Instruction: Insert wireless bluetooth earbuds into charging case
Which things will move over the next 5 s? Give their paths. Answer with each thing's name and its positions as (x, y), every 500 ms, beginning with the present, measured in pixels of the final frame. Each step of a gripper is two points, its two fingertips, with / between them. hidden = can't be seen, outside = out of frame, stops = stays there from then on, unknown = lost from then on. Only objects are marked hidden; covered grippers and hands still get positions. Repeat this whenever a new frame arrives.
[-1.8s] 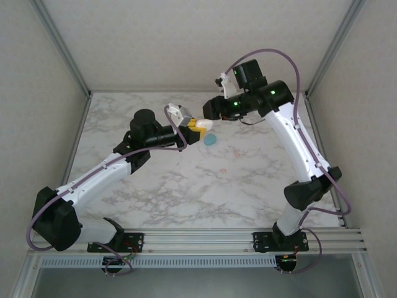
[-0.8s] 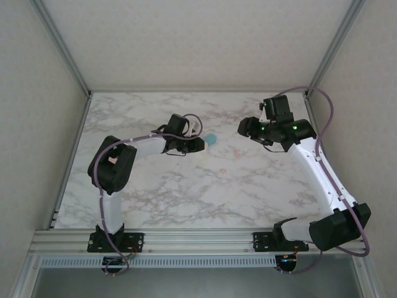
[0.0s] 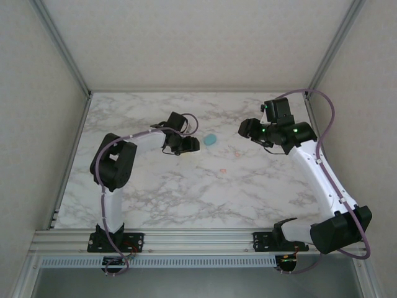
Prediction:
pink charging case: (109, 163) (109, 163) (109, 163) (109, 163) (116, 164) (150, 166) (184, 167) (198, 169) stops
robot's left gripper: (189, 149)/(198, 148) (133, 137)/(154, 133) (103, 161)/(122, 150) (101, 166)/(117, 155) (105, 165)/(117, 157) (133, 158)/(145, 153) (192, 166)/(205, 167) (193, 165)/(208, 168) (157, 136)/(177, 134) (130, 128)/(152, 124) (134, 128)/(156, 125)
robot's right gripper: (242, 130)/(253, 134) (236, 130)/(247, 134) (231, 130)/(241, 135) (231, 131)/(241, 135) (231, 131)/(241, 135) (232, 135)/(242, 140) (238, 146)/(249, 151) (241, 147)/(251, 152) (208, 157)/(217, 153) (197, 174)/(204, 166) (198, 178)/(203, 169)

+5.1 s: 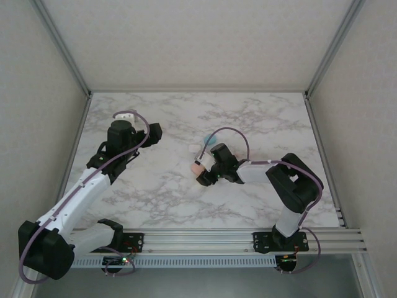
pink charging case: (197, 169) (196, 168) (195, 168) (199, 157) (202, 147) (205, 138) (207, 133) (208, 133) (205, 126) (202, 130) (202, 129)
robot's left gripper: (134, 128)/(156, 125) (139, 131)/(160, 128) (149, 134)/(167, 132) (178, 125)/(189, 126) (199, 135)/(203, 136) (203, 132)/(204, 132) (204, 130)/(206, 129) (204, 130)/(206, 129) (194, 121)/(199, 129) (197, 125)/(199, 138) (200, 126)/(201, 137)
robot's right gripper: (197, 178)/(203, 170) (195, 176)/(200, 168) (195, 174)/(198, 167) (200, 149)/(204, 141) (200, 145)/(205, 137) (202, 142)/(209, 130) (206, 139)/(212, 129) (207, 139)/(212, 131) (208, 133)/(210, 126) (206, 137)/(207, 130) (205, 135)/(207, 128)

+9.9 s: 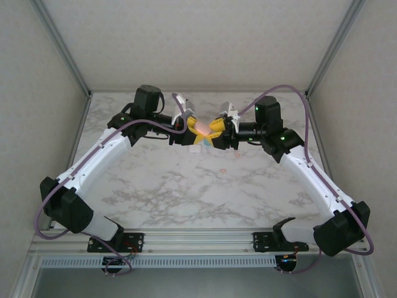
pink charging case: (203, 129) (203, 128) (203, 126) (201, 119) (197, 116) (193, 116) stops
pink earbud: (237, 154) (237, 154) (237, 154) (237, 154) (237, 154) (237, 154) (237, 154) (234, 168) stops
robot's left gripper: (203, 128)/(204, 136) (203, 127)/(204, 135) (204, 130)/(205, 138) (202, 124)/(205, 130) (195, 118)/(199, 124) stops
robot's right gripper: (206, 137)/(208, 128) (206, 136)/(210, 126) (209, 122)/(214, 114) (217, 108)/(226, 104) (235, 141)/(241, 142) (235, 149)/(243, 151) (230, 152)/(236, 152) (225, 165)/(230, 163) (234, 161)/(241, 163) (231, 167)/(237, 169) (232, 167)/(237, 168)

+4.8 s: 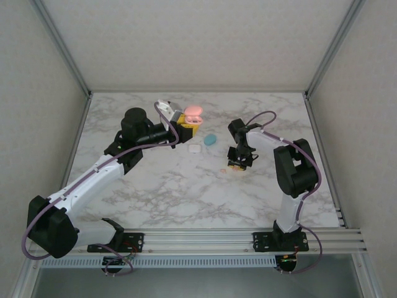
pink charging case: (194, 116) (194, 116) (188, 112) (186, 111) (190, 114) (194, 115) (192, 113) (193, 114) (195, 115) stops
pink earbud: (234, 168) (234, 168) (226, 155) (208, 128) (205, 121) (203, 115) (202, 113) (200, 119) stops
robot's left gripper: (193, 118)/(197, 125) (193, 118)/(197, 125) (187, 115)/(192, 121) (185, 113)/(189, 119) (190, 116)/(195, 123) (193, 117)/(197, 124) (191, 115)/(196, 122) (192, 114)/(197, 122) (195, 117)/(199, 125) stops
robot's right gripper: (232, 167)/(237, 168) (233, 166)/(236, 167) (222, 151)/(226, 152) (206, 124)/(207, 125) (205, 117)/(206, 118) (204, 110)/(204, 112) (202, 109)/(202, 111) (199, 116)/(200, 117) (202, 113)/(203, 114) stops

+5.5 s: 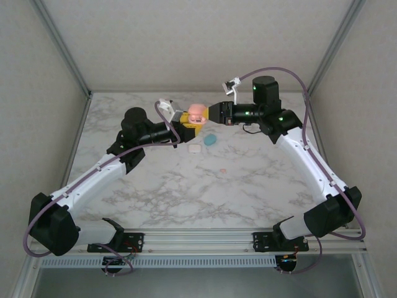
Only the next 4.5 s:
pink charging case: (197, 115) (197, 114) (197, 114) (197, 115) (194, 115) (191, 115) stops
pink earbud: (203, 119) (203, 118) (203, 119) (202, 120) (199, 119) (196, 119) stops
pink earbud: (223, 171) (223, 171) (223, 171) (223, 171) (223, 171) (223, 171) (223, 171) (222, 172) (218, 171) (215, 171)
robot's left gripper: (197, 117)/(201, 124) (197, 117)/(201, 124) (197, 117)/(200, 124) (197, 118)/(201, 125) (193, 117)/(198, 124) (190, 116)/(195, 122) stops
robot's right gripper: (203, 114)/(206, 114) (204, 112)/(209, 113) (205, 112)/(208, 113) (202, 113)/(204, 114) (237, 119)/(243, 121) (227, 163)/(234, 166) (218, 164)/(225, 166) (217, 170)/(223, 171) (213, 173)/(220, 174) (210, 166)/(218, 166)

